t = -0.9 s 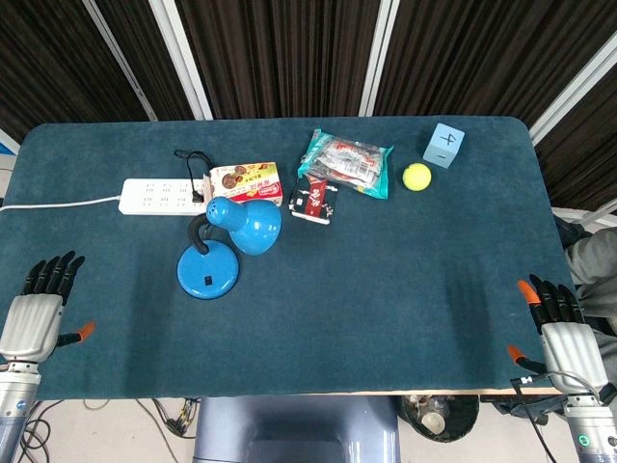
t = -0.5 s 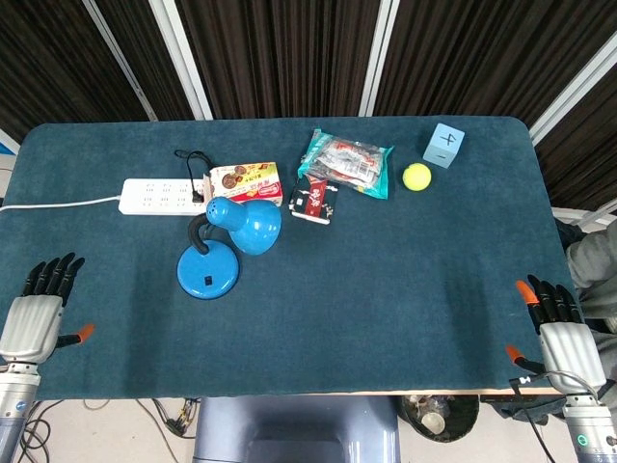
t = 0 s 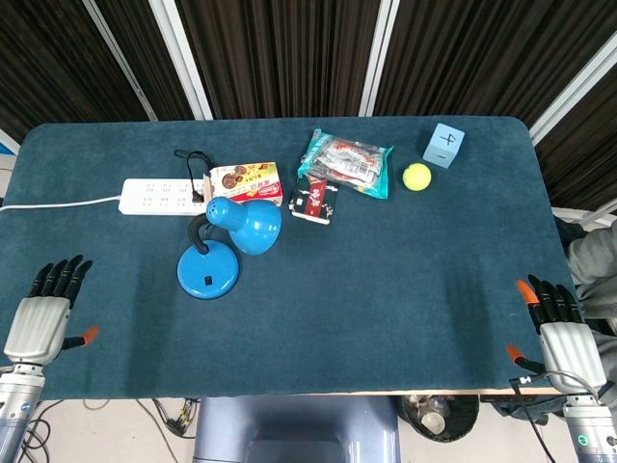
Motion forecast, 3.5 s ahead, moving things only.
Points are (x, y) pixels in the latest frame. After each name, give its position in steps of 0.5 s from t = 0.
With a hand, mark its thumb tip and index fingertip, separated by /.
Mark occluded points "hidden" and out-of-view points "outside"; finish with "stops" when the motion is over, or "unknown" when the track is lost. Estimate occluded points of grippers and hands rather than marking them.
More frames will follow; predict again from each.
left robot hand: (97, 327)/(92, 261) (141, 327)/(155, 279) (184, 329)/(201, 286) (190, 324)/(208, 279) (195, 325)/(209, 280) (193, 326)/(209, 278) (179, 318)/(190, 267) (118, 323)/(123, 258)

